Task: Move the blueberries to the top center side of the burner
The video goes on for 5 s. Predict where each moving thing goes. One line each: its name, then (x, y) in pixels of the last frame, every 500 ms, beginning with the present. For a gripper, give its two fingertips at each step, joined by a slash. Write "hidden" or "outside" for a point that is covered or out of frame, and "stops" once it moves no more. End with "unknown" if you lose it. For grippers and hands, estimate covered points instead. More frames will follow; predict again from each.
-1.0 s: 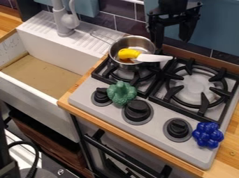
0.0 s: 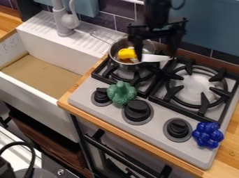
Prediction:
blue toy blueberries: (208, 135) (208, 135) (208, 135) (208, 135) (208, 135) (206, 136) (205, 135) (200, 95) (205, 69) (219, 72) (216, 72)
black robot gripper: (139, 61)/(172, 56) (153, 78)/(188, 73) (172, 101)/(209, 96) (191, 127)/(229, 123) (190, 134)/(225, 130) (194, 136)/(220, 132) (195, 136)/(220, 132) (190, 96)/(214, 90) (195, 72)/(216, 64) (211, 76)/(227, 66) (209, 75)/(224, 65)

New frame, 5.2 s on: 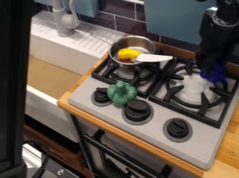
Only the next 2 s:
blue toy blueberries: (214, 71) (204, 69) stops
black robot gripper: (206, 74)/(222, 64) (197, 72)/(215, 62) (190, 74)/(212, 64) (180, 59)/(206, 50) (169, 44)/(199, 36)

